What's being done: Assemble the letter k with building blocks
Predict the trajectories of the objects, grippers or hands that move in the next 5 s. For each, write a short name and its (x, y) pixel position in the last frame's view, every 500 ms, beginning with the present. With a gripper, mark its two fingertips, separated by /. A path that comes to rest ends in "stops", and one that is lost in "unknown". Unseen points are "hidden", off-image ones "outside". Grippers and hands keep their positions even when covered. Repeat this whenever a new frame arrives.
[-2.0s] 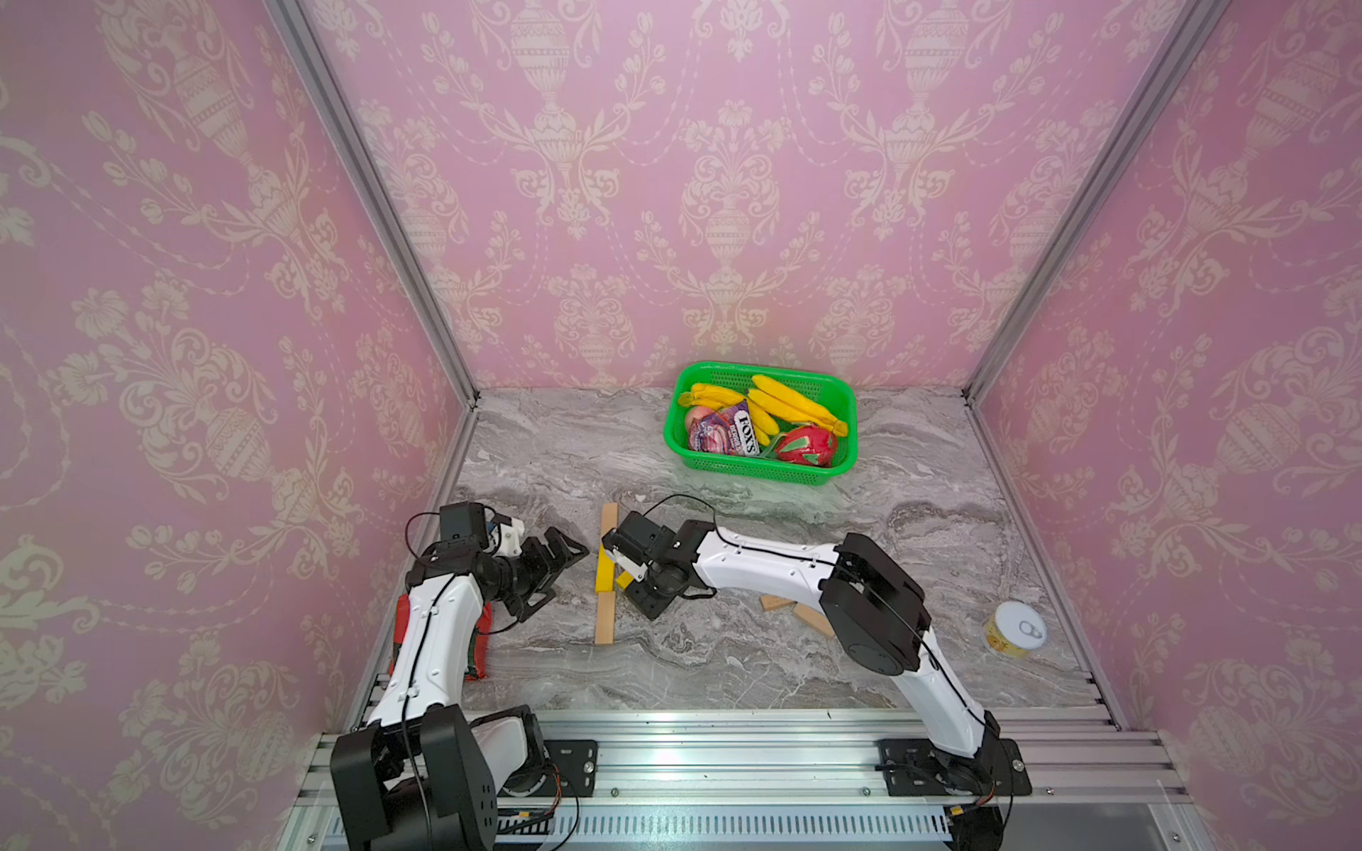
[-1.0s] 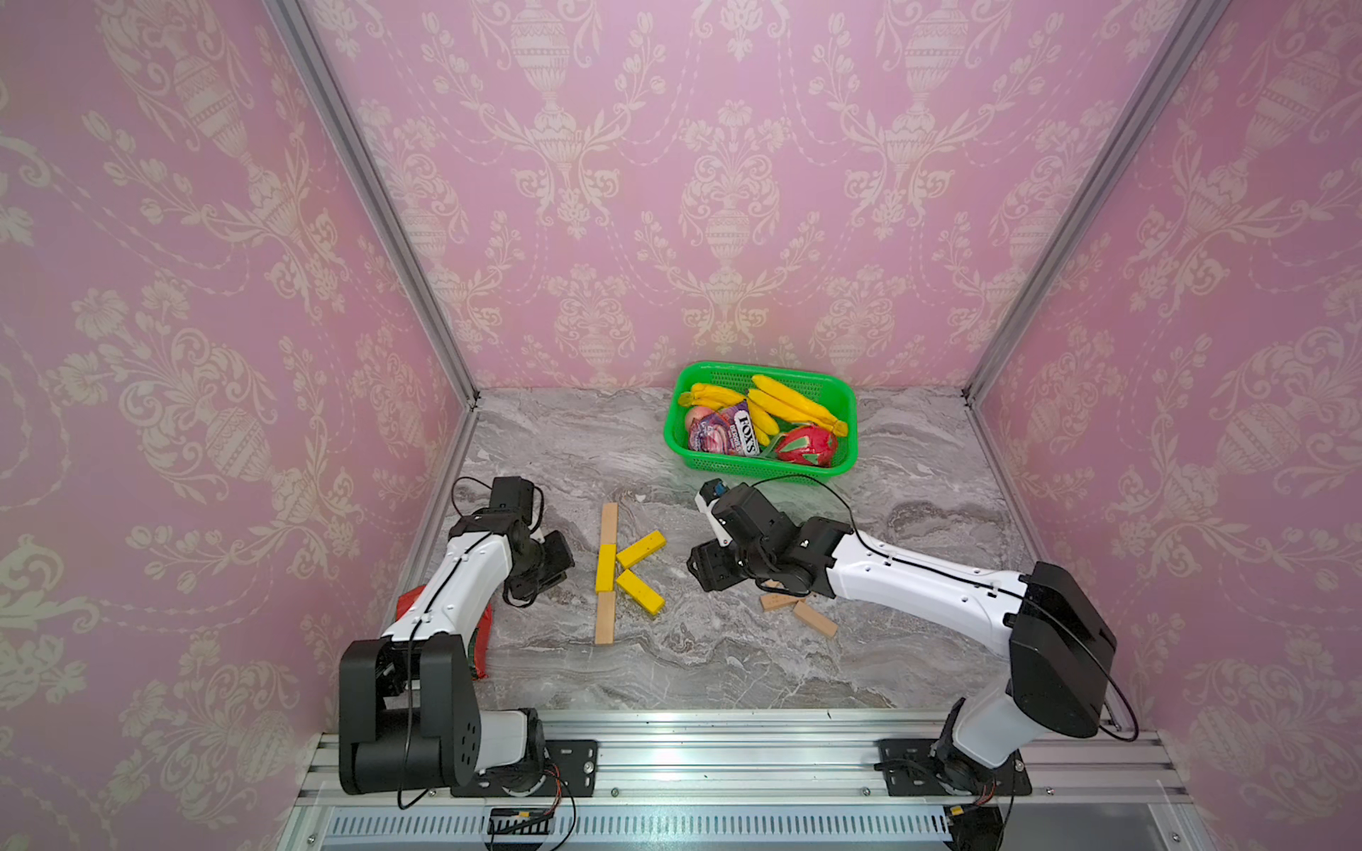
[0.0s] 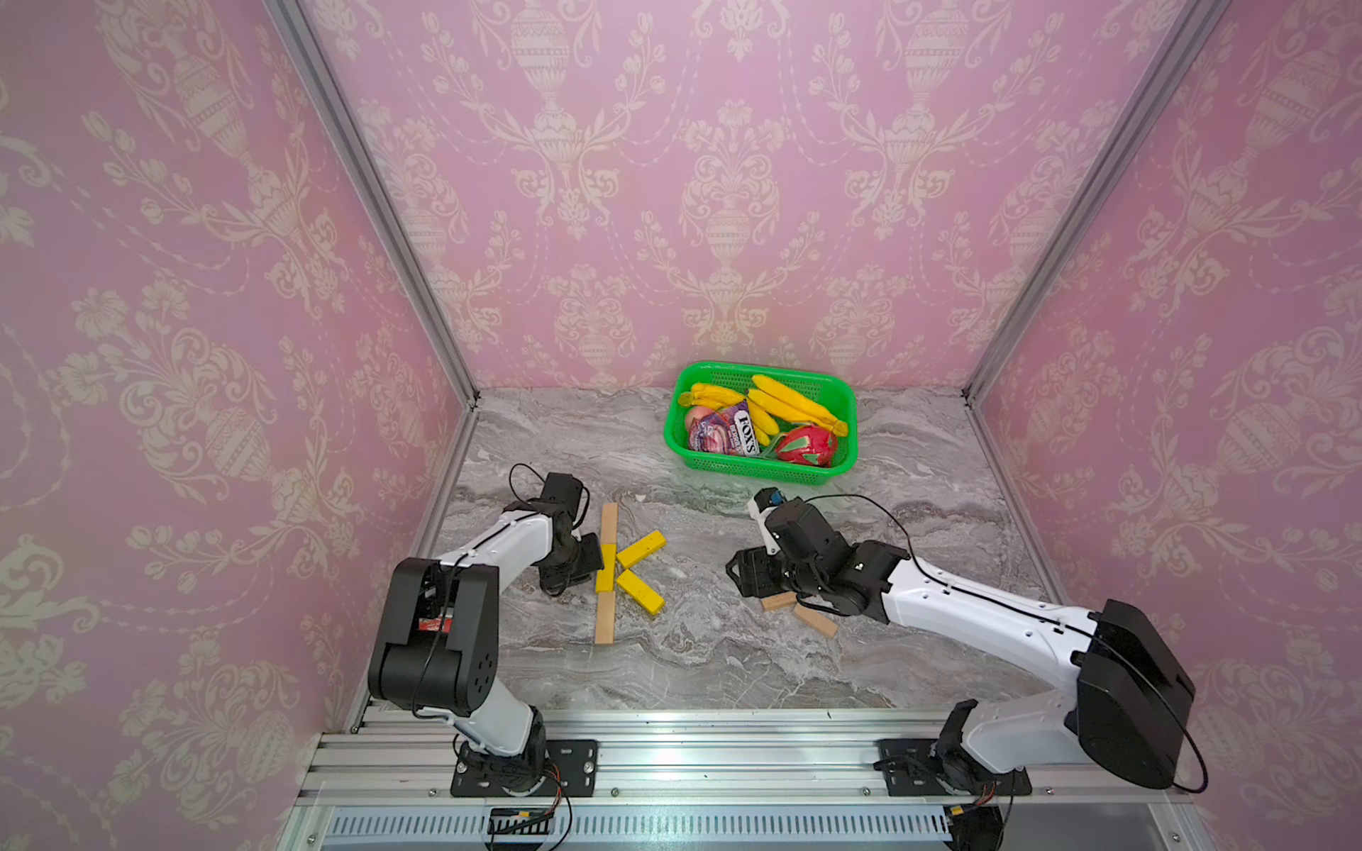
robot's left gripper: (588, 578)/(589, 578) (596, 580)/(597, 580) (587, 576)/(588, 576) (614, 534)/(658, 529) (706, 535)/(747, 546) (739, 537)/(776, 552) (753, 559)/(785, 576) (765, 556)/(797, 574) (763, 560)/(791, 576) stops
robot's right gripper: (727, 568)/(760, 561) (726, 566)/(759, 560) (731, 566)/(765, 561) (791, 547)/(829, 551) (829, 570)/(879, 586) (842, 583)/(891, 602) (837, 583)/(883, 607) stops

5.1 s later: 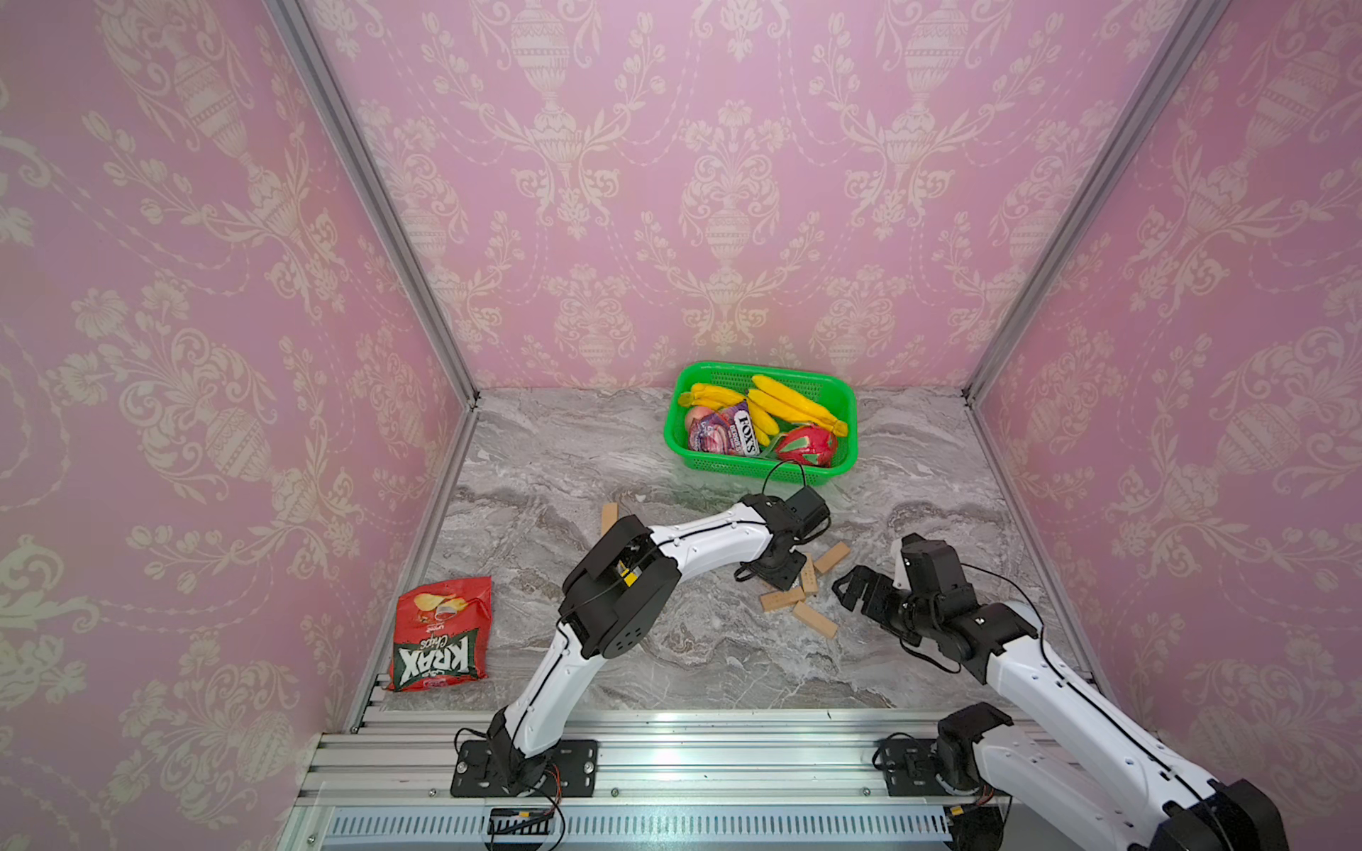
robot's left gripper: (763, 566)/(782, 578) (762, 568)/(775, 576) (750, 557)/(763, 562) (702, 535)/(716, 537) (691, 542)/(704, 542) (688, 543)/(701, 543) (688, 544)/(701, 543) (709, 543)/(722, 542) (714, 545)/(727, 544) (719, 551)/(732, 550) (718, 555)/(731, 554)

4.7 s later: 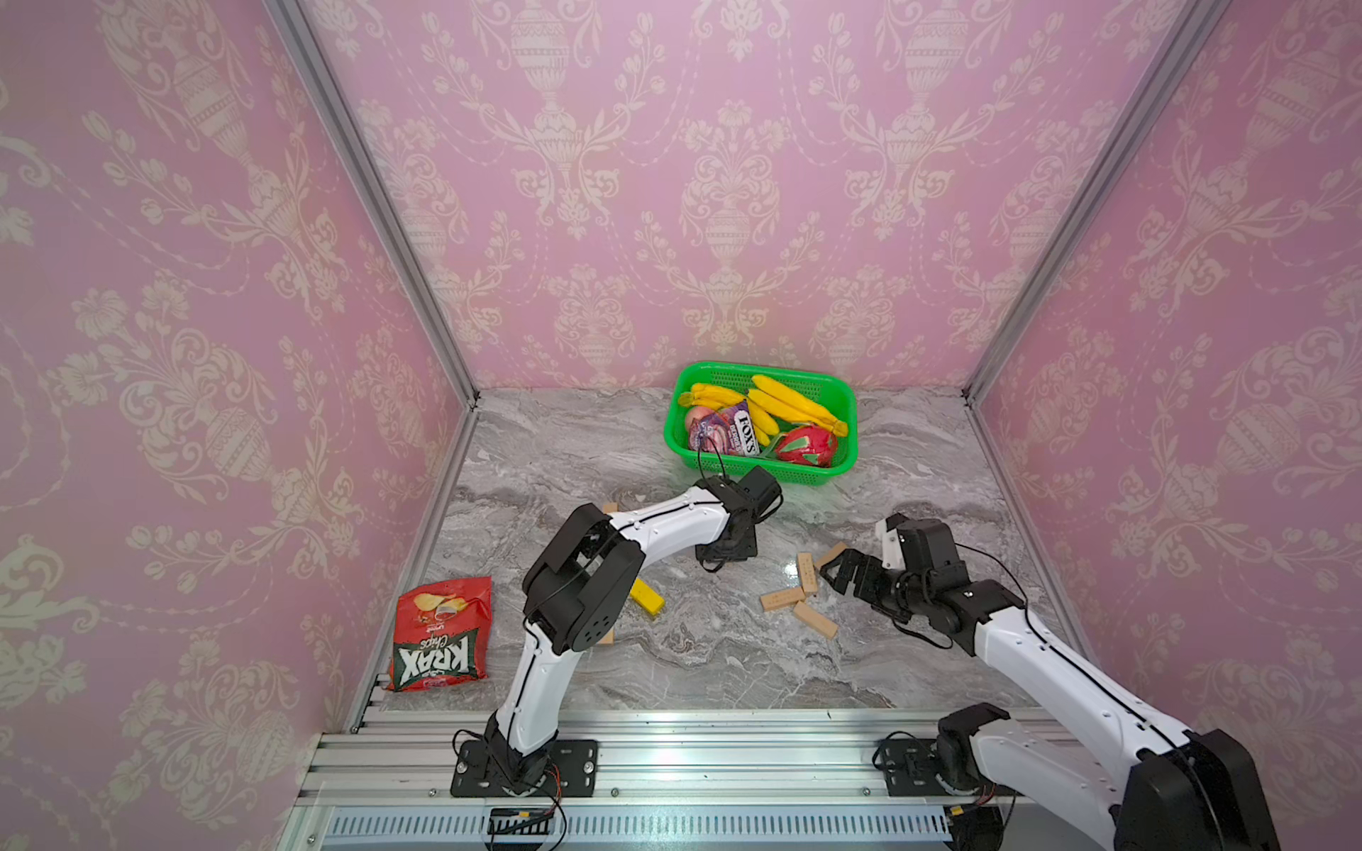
robot's left gripper: (718, 552)/(732, 551) (718, 555)/(732, 554) (707, 553)/(744, 553) (717, 535)/(757, 542) (749, 565)/(780, 590) (769, 570)/(791, 599) (777, 581)/(795, 605) (779, 587)/(793, 607) stops
robot's right gripper: (822, 570)/(863, 592) (824, 573)/(865, 595) (824, 575)/(866, 597) (825, 575)/(866, 597) (833, 576)/(872, 601) (848, 582)/(883, 613) (846, 595)/(880, 627) stops

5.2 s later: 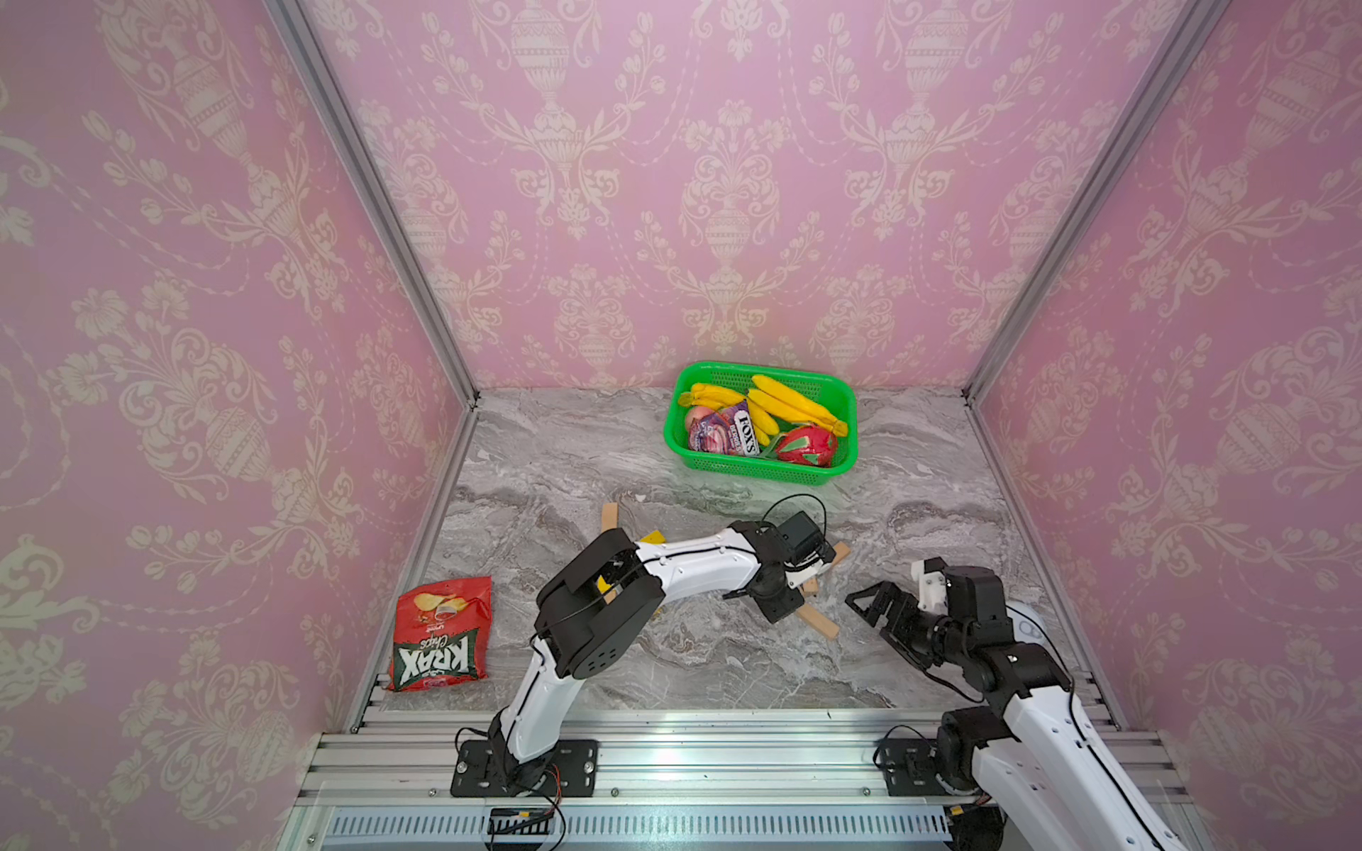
robot's left gripper: (775, 595)/(783, 607) (758, 594)/(767, 605) (748, 574)/(759, 582) (730, 563)/(743, 569) (703, 572)/(717, 576) (688, 598)/(702, 600) (688, 599)/(702, 599) (697, 607)/(712, 607) (702, 604)/(716, 604) (706, 601)/(721, 600) (715, 603)/(729, 602)
robot's right gripper: (847, 599)/(880, 631) (846, 598)/(879, 630) (844, 593)/(876, 626) (835, 586)/(865, 617) (808, 580)/(841, 605) (796, 582)/(830, 606) (798, 576)/(831, 600) (797, 574)/(830, 599) (800, 572)/(832, 595) (796, 575)/(827, 598) (789, 571)/(817, 595)

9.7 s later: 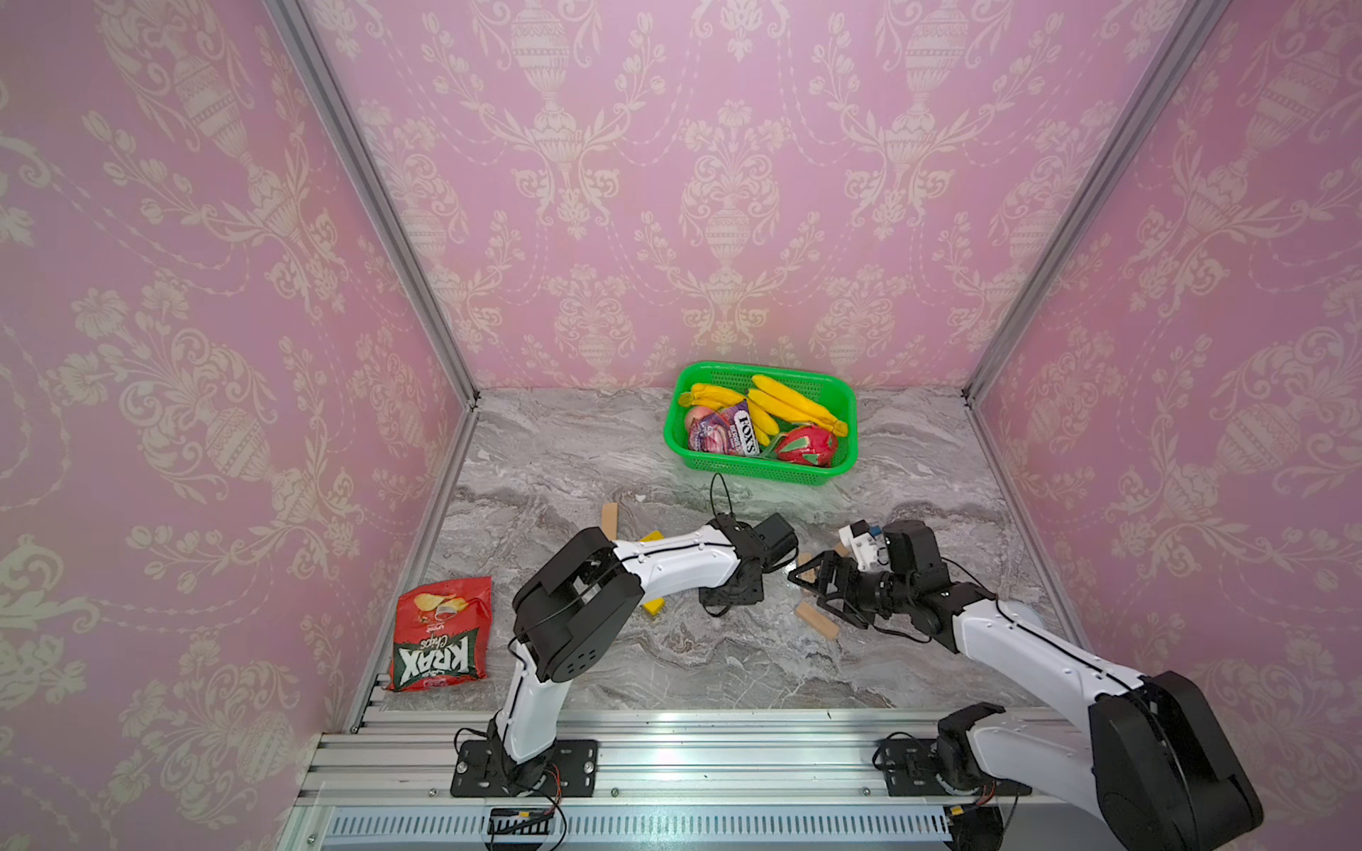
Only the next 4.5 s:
robot's left gripper: (715, 593)/(737, 592) (712, 593)/(740, 592) (716, 581)/(745, 583) (701, 575)/(749, 579) (694, 583)/(738, 582) (686, 585)/(729, 576) (680, 590)/(723, 580) (664, 593)/(707, 580) (658, 587)/(700, 574) (646, 590)/(684, 572)
robot's right gripper: (789, 576)/(816, 601) (790, 579)/(817, 604) (802, 582)/(836, 602) (815, 611)/(858, 621) (811, 609)/(852, 604) (806, 624)/(841, 611) (807, 626)/(829, 616) (804, 625)/(817, 619) (789, 624)/(803, 620) (765, 625)/(779, 624)

